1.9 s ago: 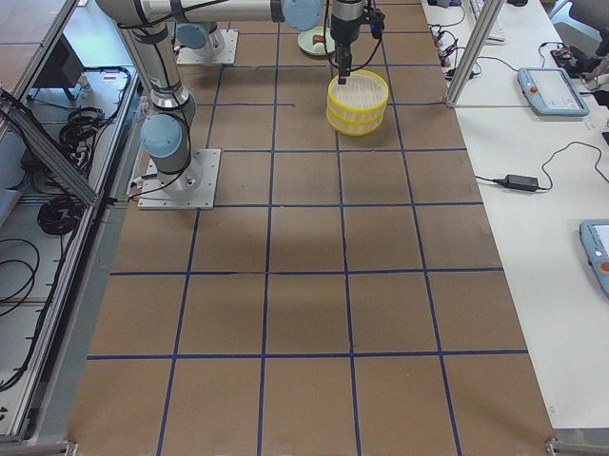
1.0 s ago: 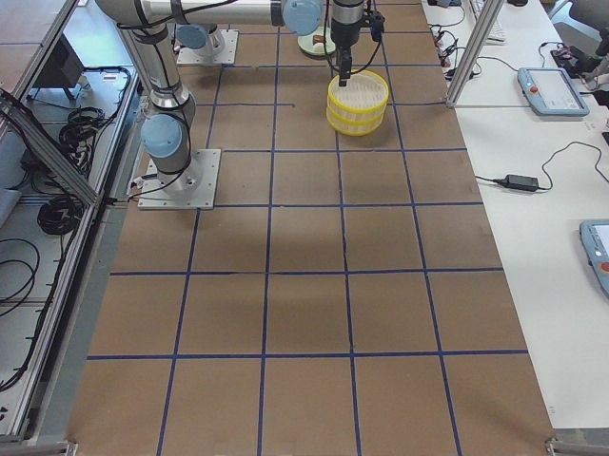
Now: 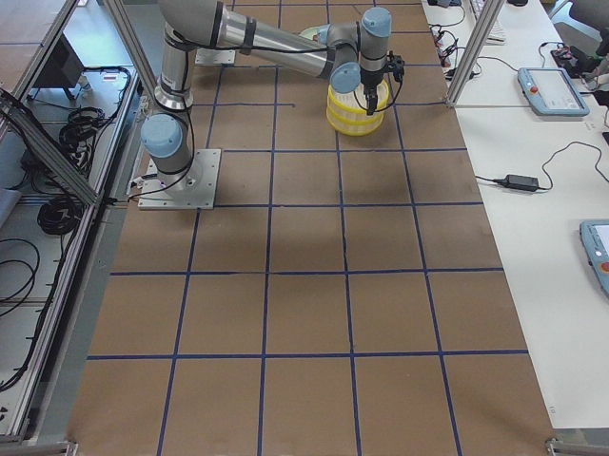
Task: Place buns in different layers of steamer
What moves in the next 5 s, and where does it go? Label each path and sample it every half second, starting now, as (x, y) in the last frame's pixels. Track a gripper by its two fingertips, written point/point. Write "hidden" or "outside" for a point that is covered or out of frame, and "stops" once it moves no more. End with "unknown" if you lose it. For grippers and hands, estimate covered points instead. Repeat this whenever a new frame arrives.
yellow-rimmed steamer layer: (358, 95) (358, 95) (356, 95) (352, 96) (348, 97) (338, 95) (324, 91) stops
robot's left gripper: outside outside outside outside outside/(320, 2) (325, 19)/(323, 28) (323, 34)/(322, 42) (322, 41)/(322, 46) (322, 41)/(322, 43) (337, 32)/(337, 32) (350, 66)/(351, 66)
robot's right gripper: (367, 94)/(370, 113) (363, 105)/(366, 120) (362, 112)/(362, 114) (361, 103)/(361, 104) (361, 107)/(361, 109) (343, 116)/(343, 118) (329, 113)/(330, 115) stops

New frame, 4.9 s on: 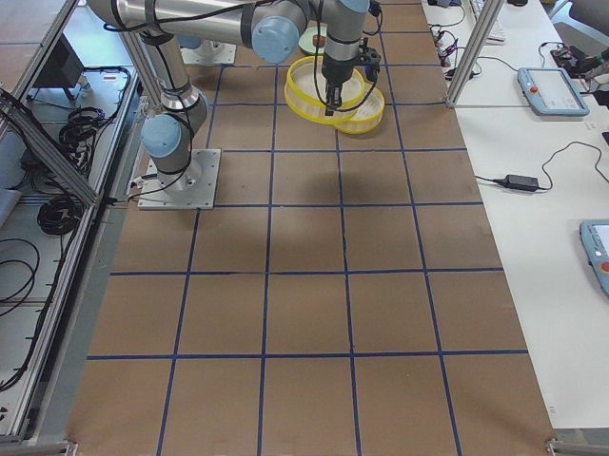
yellow-rimmed steamer layer: (324, 90) (325, 90) (336, 89) (348, 88) (358, 87) (356, 91) stops
robot's left gripper: (348, 56)/(349, 57) (350, 83)/(351, 84) (350, 70)/(353, 76) (343, 30)/(345, 38) (322, 21)/(322, 29) (320, 27)/(319, 35) (316, 36)/(315, 38) (323, 30)/(323, 31) (335, 26)/(335, 27) (340, 25)/(340, 25) (348, 34)/(349, 34)
robot's right gripper: (329, 113)/(329, 114) (329, 112)/(330, 114) (329, 111)/(330, 113) (345, 101)/(345, 102) (355, 100)/(355, 102) (353, 103)/(353, 105) (353, 104)/(353, 105) (355, 107)/(355, 108) (354, 111)/(354, 113) (356, 109)/(356, 113) (355, 89)/(354, 106)

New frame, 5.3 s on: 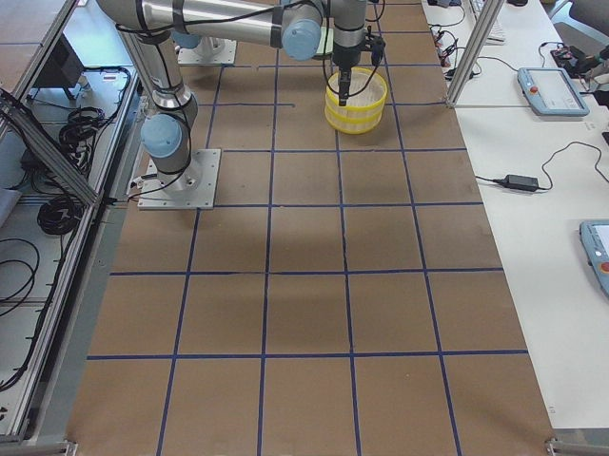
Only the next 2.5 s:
robot's left gripper: (347, 49)/(348, 49) (345, 77)/(346, 77) (351, 74)/(354, 78) (344, 31)/(350, 39) outside outside
robot's right gripper: (343, 85)/(342, 104) (335, 64)/(335, 85) (335, 61)/(335, 82) (334, 57)/(336, 77) (332, 54)/(335, 73) (330, 52)/(334, 71)

